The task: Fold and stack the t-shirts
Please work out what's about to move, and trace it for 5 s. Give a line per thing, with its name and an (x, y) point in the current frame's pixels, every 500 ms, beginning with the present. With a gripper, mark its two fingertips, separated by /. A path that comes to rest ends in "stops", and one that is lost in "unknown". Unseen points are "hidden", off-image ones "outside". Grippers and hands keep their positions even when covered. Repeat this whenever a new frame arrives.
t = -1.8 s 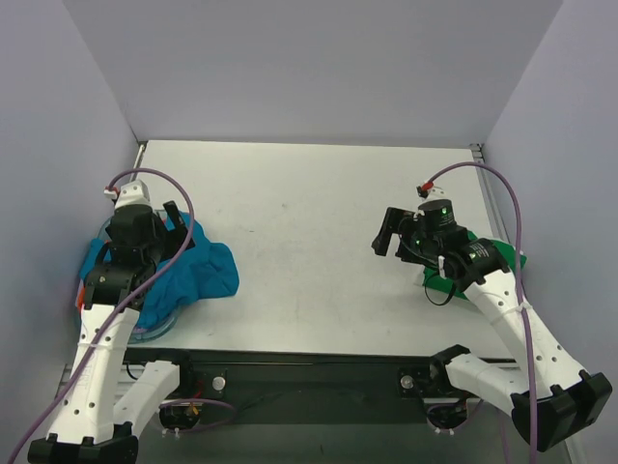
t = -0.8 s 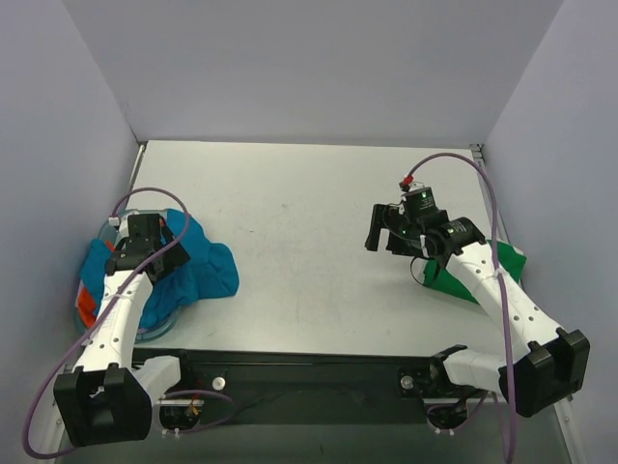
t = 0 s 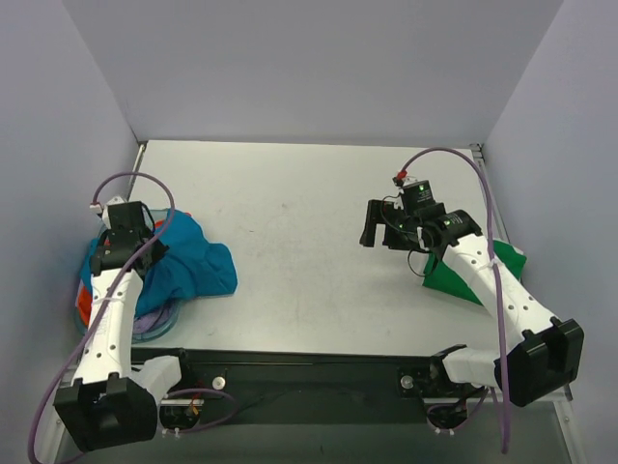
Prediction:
teal t-shirt: (162, 263) (177, 219) (248, 190) (298, 200) (305, 220) (331, 225) (333, 227) (333, 227) (333, 227) (330, 228) (322, 232)
robot's left gripper: (156, 252)/(156, 252) (149, 164)/(149, 164) (230, 86)/(230, 86) (275, 99)/(275, 99) (323, 125)/(323, 125) (317, 172)/(339, 170) (255, 200)/(270, 198) (259, 216)/(269, 215) (260, 212)/(269, 211) (264, 214)/(264, 214) (229, 211)/(229, 211)
robot's right gripper: (362, 240)/(397, 244) (359, 231)/(394, 234) (363, 226)/(398, 230) (376, 224)/(412, 231) (379, 236)/(415, 244) (381, 239)/(417, 247) (373, 237)/(408, 245) (376, 231)/(410, 241) (375, 233)/(408, 243) (381, 232)/(413, 243) (382, 251)/(409, 260)

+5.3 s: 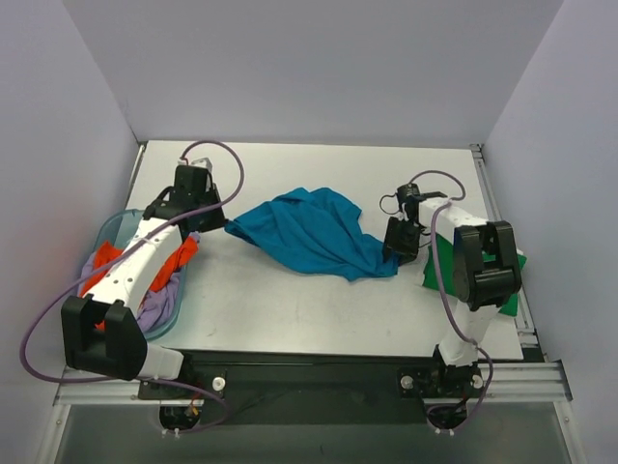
teal t-shirt: (317, 235) (298, 225) (285, 235) (285, 241) (285, 242) (285, 242) (285, 242) (285, 242) (285, 243) (291, 193) (290, 208)
robot's left gripper: (225, 221)/(225, 221) (172, 190)/(172, 190) (174, 199)/(174, 199) (186, 211)/(186, 211) (186, 213)/(186, 213) (186, 213)/(186, 213) (186, 213)/(186, 213) (185, 213)/(185, 213) (186, 212)/(186, 212) (169, 141)/(169, 141) (184, 203)/(184, 203)
robot's right gripper: (385, 260)/(398, 263) (408, 225)/(412, 227) (390, 221)/(410, 227) (375, 258)/(390, 262) (370, 262)/(381, 264) (369, 268)/(379, 270) (368, 270)/(378, 273) (367, 273)/(373, 275) (382, 257)/(385, 258) (415, 157)/(418, 158) (393, 266)/(403, 271)

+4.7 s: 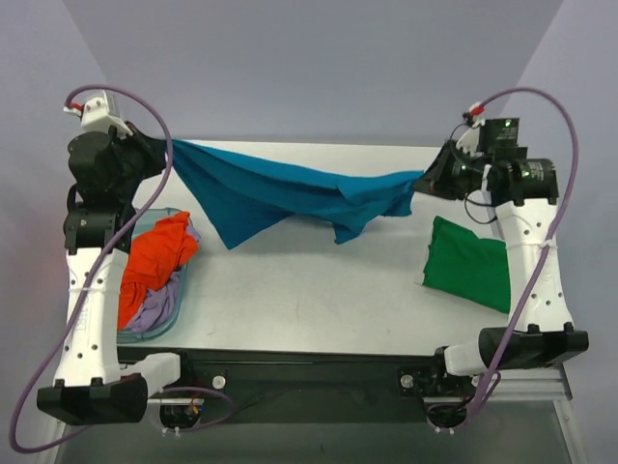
teal t-shirt: (285, 190) (295, 222) (301, 242) (301, 242) (301, 242) (301, 242) (301, 242) (311, 238) (301, 207) (300, 201) (325, 197)
robot's left gripper: (163, 143)/(163, 143) (194, 232)/(194, 232) (192, 230)/(192, 230) (191, 231)/(191, 231) (192, 235)/(192, 235) (191, 237)/(191, 237) (190, 237)/(190, 237) (186, 207)/(186, 207) (128, 145)/(128, 145) (148, 92)/(148, 92) (205, 105)/(205, 105)
robot's right gripper: (413, 189)/(416, 190) (383, 287)/(396, 292) (371, 290)/(384, 294) (372, 292)/(381, 294) (373, 292)/(383, 294) (371, 294)/(379, 295) (373, 295)/(376, 295) (381, 218)/(384, 219) (463, 135)/(468, 136) (477, 89)/(481, 90) (437, 99)/(441, 100)

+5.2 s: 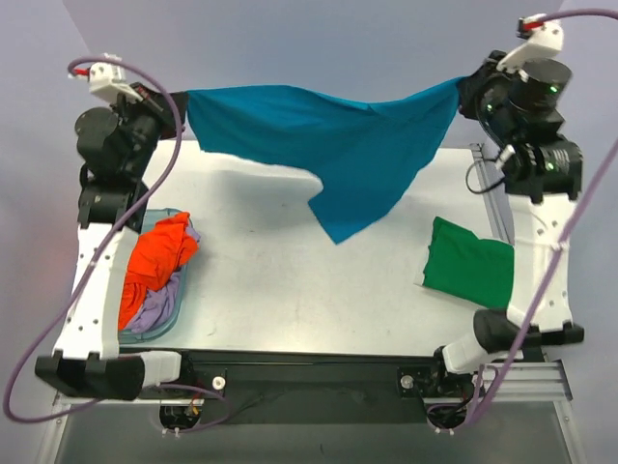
teal t-shirt: (333, 143) (324, 156) (333, 223) (321, 242) (319, 246) (319, 246) (322, 234) (326, 220) stops
robot's left gripper: (185, 93)/(185, 93) (100, 104)/(100, 104) (193, 120)/(196, 118) (233, 184)/(254, 178) (230, 229)/(253, 220) (229, 243)/(251, 234) (238, 222)/(259, 212) (248, 203)/(268, 195) (224, 217)/(247, 210) (213, 260)/(234, 253) (209, 262)/(231, 253)
robot's right gripper: (463, 81)/(467, 82) (533, 66)/(538, 67) (432, 78)/(437, 79) (380, 197)/(410, 205) (363, 223)/(395, 231) (367, 241)/(397, 251) (369, 224)/(398, 235) (379, 208)/(406, 221) (380, 207)/(407, 221) (379, 202)/(406, 216) (382, 218)/(408, 231)

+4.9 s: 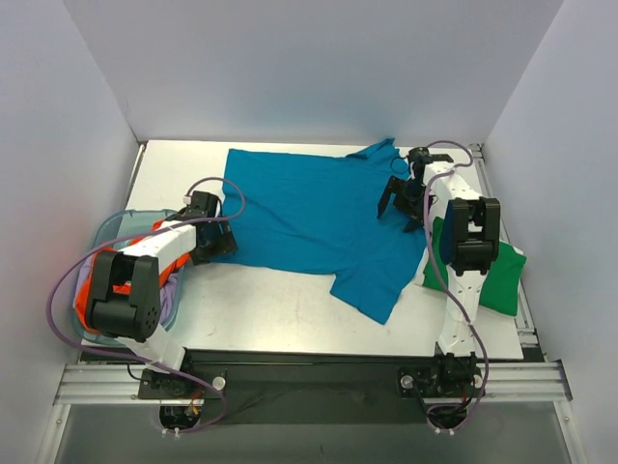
robot's left gripper: (209, 261)/(232, 253) (205, 263)/(227, 255) (207, 260)/(221, 255) (213, 259)/(216, 258) (215, 258)/(215, 258) (214, 256)/(214, 256) (214, 263)/(214, 263) (213, 263)/(213, 263) (210, 264)/(210, 264) (212, 256)/(212, 256) (220, 241)/(220, 241)
robot's right gripper: (380, 218)/(406, 231) (398, 218)/(422, 233) (398, 219)/(423, 234) (399, 220)/(423, 234) (386, 225)/(414, 236) (383, 304)/(409, 310) (379, 314)/(397, 319) (381, 320)/(386, 321) (382, 331)/(385, 332) (377, 299)/(381, 300) (381, 252)/(384, 253)

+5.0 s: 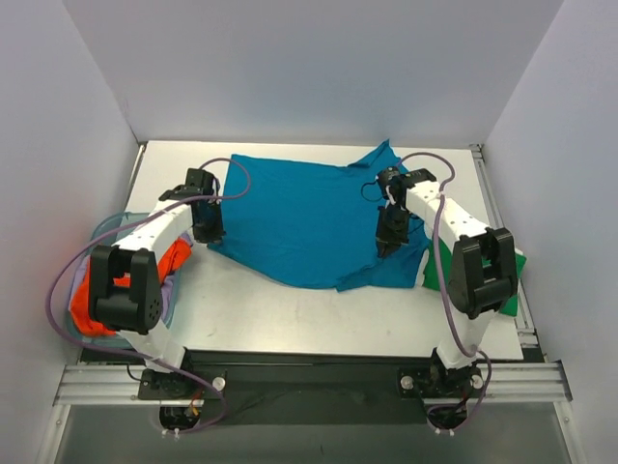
teal t-shirt: (323, 221) (322, 212) (322, 207) (323, 203) (323, 202) (323, 202) (316, 203) (309, 203) stops
robot's left gripper: (220, 242)/(220, 242) (225, 221)/(225, 221) (222, 212)/(222, 212) (220, 206)/(220, 206) (215, 194)/(233, 189) (233, 231)/(253, 224) (225, 232)/(245, 223) (215, 231)/(236, 223) (214, 231)/(236, 223) (211, 231)/(233, 225) (205, 231)/(228, 227)
robot's right gripper: (381, 255)/(384, 256) (388, 218)/(390, 219) (394, 199)/(397, 200) (398, 193)/(401, 194) (391, 187)/(405, 196) (398, 211)/(416, 221) (393, 238)/(410, 245) (391, 248)/(405, 252) (388, 255)/(396, 258) (398, 248)/(400, 249) (403, 241)/(408, 243)

